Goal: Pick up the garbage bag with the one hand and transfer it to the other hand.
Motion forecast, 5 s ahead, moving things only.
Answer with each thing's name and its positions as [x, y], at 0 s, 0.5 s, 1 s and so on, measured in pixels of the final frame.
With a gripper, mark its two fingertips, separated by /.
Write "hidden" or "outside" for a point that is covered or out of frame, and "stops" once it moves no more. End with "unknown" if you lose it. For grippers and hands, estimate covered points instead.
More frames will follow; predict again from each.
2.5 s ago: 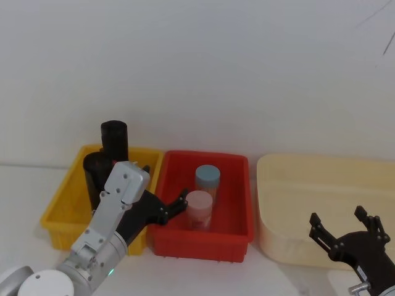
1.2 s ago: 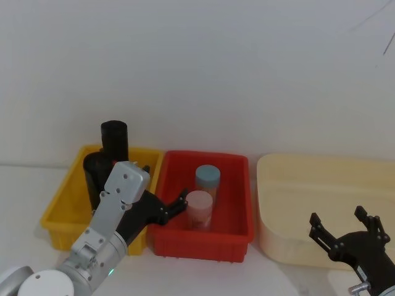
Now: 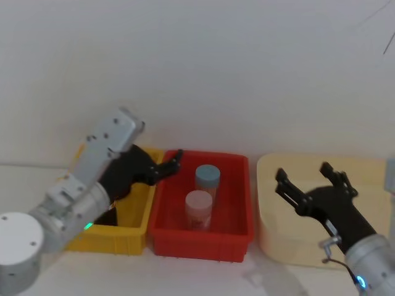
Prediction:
left gripper: [135, 130]/[180, 152] [76, 131]/[117, 153] [44, 150]/[85, 169] [60, 157]/[95, 176] [76, 160]/[110, 178] [93, 162]/[125, 179] [84, 161]/[118, 184] [78, 159]/[114, 183] stops
right gripper: [280, 171]/[325, 165] [236, 158]/[279, 148] [207, 164]/[249, 150] [201, 169]/[241, 155] [196, 173]/[235, 158] [191, 176]/[230, 160] [194, 184]/[232, 167] [189, 193]/[226, 175] [185, 196]/[220, 176] [186, 202]/[219, 182] [187, 209]/[220, 189]

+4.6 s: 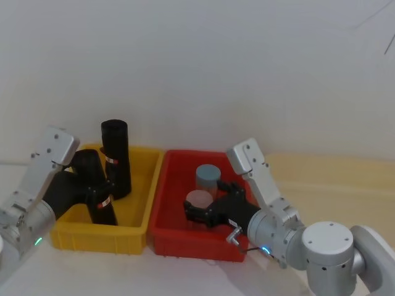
black garbage bag roll: [94, 189] [94, 189] [94, 189] [92, 188] [87, 187] [86, 187] [85, 187] [89, 168] [111, 116] [159, 78] [216, 79]
toothpick jar with pink lid: [199, 210] [199, 210] [199, 210] [199, 210] [199, 210] [199, 210] [198, 209] [200, 195] [219, 156] [264, 129] [300, 163]
left gripper: [77, 158]/[112, 184] [77, 158]/[112, 184] [77, 158]/[112, 184] [78, 160]/[110, 181] [80, 162]/[107, 175] [81, 162]/[106, 174] [82, 163]/[104, 172] [85, 142]/[110, 151] [106, 91]/[133, 100] [155, 53]/[182, 63] [215, 53]/[239, 63]
right gripper: [186, 203]/[219, 183] [187, 209]/[220, 190] [186, 211]/[219, 192] [184, 209]/[213, 192] [186, 206]/[208, 193] [185, 206]/[208, 193] [185, 206]/[208, 192] [188, 190]/[212, 177] [207, 149]/[233, 137] [253, 115]/[283, 104] [298, 118]/[330, 107]

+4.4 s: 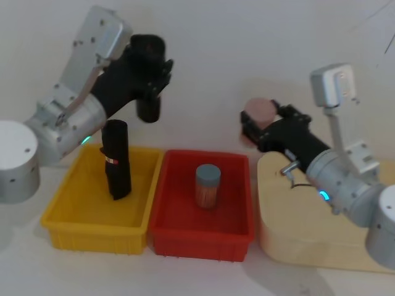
black garbage bag roll: [148, 78] [205, 79] [262, 80] [301, 82] [310, 85] [312, 86] stops
toothpick jar with pink lid: [257, 122] [293, 156] [329, 189] [351, 208] [351, 205] stops
left gripper: [143, 53]/[170, 63] [203, 53]/[228, 63] [263, 53]/[285, 64] [304, 55]/[325, 66] [313, 57]/[334, 69] [316, 58]/[336, 70] stops
right gripper: [244, 115]/[273, 103] [289, 118]/[320, 106] [334, 121]/[367, 109] [363, 124]/[394, 112] [366, 127]/[394, 115] [368, 128]/[394, 116] [379, 128]/[394, 116] [390, 128]/[394, 116] [378, 127]/[390, 114] [352, 124]/[381, 110] [325, 121]/[372, 107]

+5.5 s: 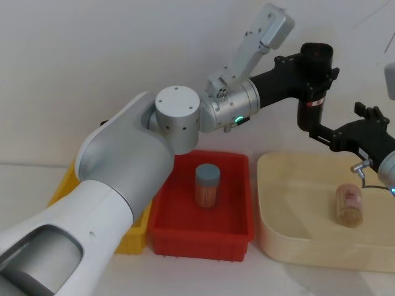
black garbage bag roll: [314, 86] [314, 86] [314, 86] [314, 86] [314, 86] [315, 86] [315, 86] [318, 87] [345, 92] [378, 99] hidden
left gripper: [317, 58]/[338, 70] [317, 58]/[338, 70] [317, 58]/[338, 70] [317, 58]/[338, 70] [317, 58]/[338, 70] [317, 58]/[338, 70] [317, 57]/[339, 71] [313, 52]/[343, 76] stops
right gripper: [312, 120]/[358, 105] [300, 117]/[345, 102] [292, 108]/[336, 97] [294, 104]/[334, 95] [296, 103]/[331, 95] [300, 102]/[327, 96] [301, 102]/[326, 96] [302, 102]/[326, 96] [328, 107]/[353, 102] [360, 113]/[387, 108] outside

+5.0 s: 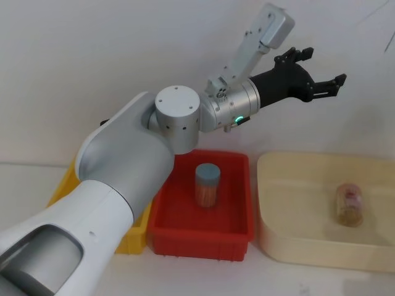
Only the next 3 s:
toothpick jar with pink lid: [349, 205] [352, 206] [352, 206] [352, 206] [345, 205] [339, 204] [340, 204]

